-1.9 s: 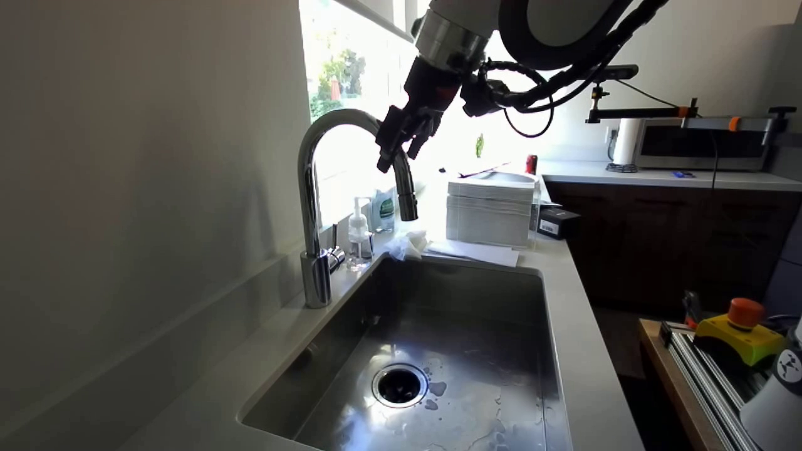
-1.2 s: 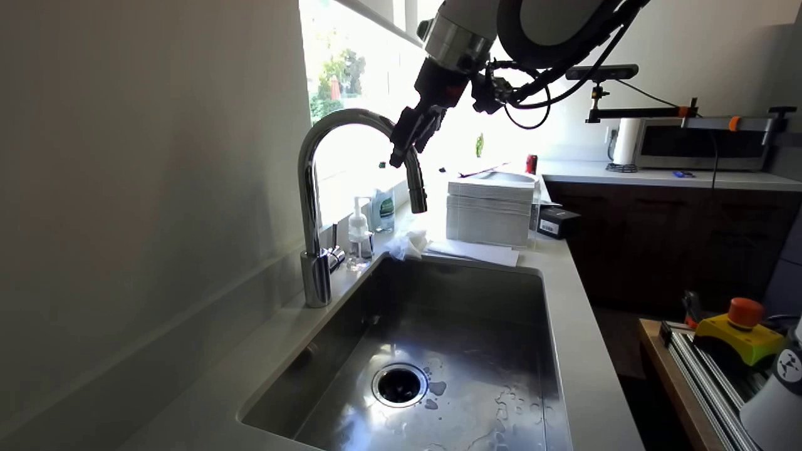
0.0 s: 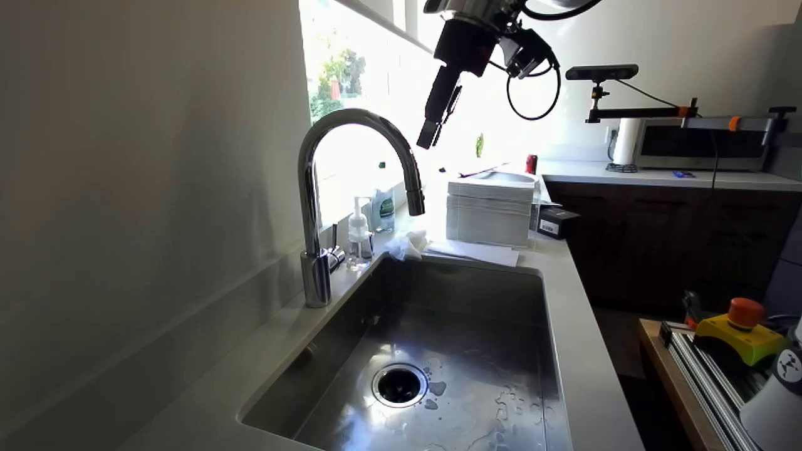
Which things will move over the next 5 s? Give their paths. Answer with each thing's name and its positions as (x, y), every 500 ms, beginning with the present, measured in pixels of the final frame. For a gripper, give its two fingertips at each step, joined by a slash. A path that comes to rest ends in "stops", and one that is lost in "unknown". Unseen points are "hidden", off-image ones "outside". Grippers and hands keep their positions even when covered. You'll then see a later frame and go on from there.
gripper: (428, 146)/(422, 150) (451, 122)/(444, 128) (451, 120)/(440, 127) (450, 123)/(438, 128) (436, 150)/(418, 153) (410, 174)/(388, 174) (396, 193)/(371, 190) (387, 204)/(362, 199) (381, 211)/(358, 205) (377, 218)/(354, 212) (370, 223)/(347, 219)

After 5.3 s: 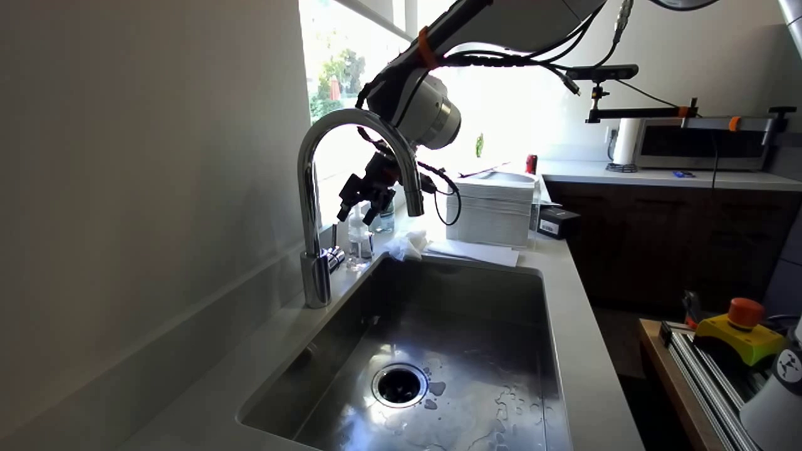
gripper: (365, 223)/(342, 220) (359, 227)/(336, 224) (354, 227)/(335, 226) (351, 227)/(335, 227) (347, 228)/(336, 228) (344, 229)/(337, 229) (341, 230)/(338, 230) (341, 230)/(338, 230) (342, 230)/(339, 230) (348, 229)/(340, 229) (368, 221)/(348, 221)

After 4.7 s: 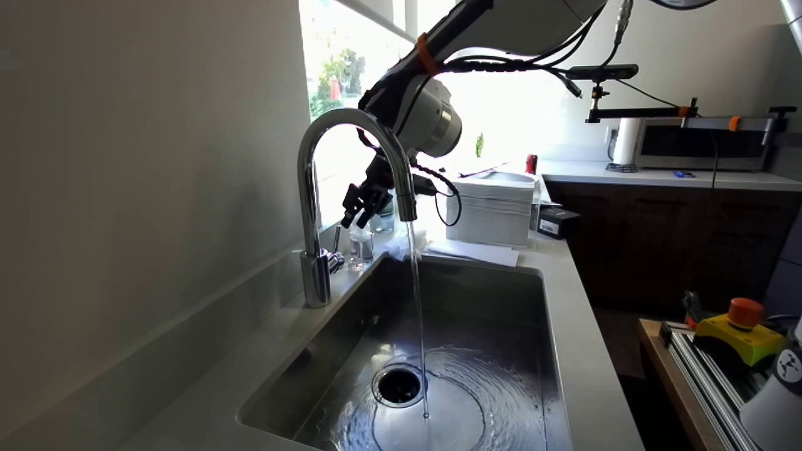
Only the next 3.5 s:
gripper: (359, 226)/(346, 227) (373, 216)/(349, 216) (384, 210)/(360, 209) (417, 190)/(399, 193) (449, 164)/(440, 165) (476, 145)/(475, 142) (478, 139)/(484, 136) (473, 133)/(480, 132)

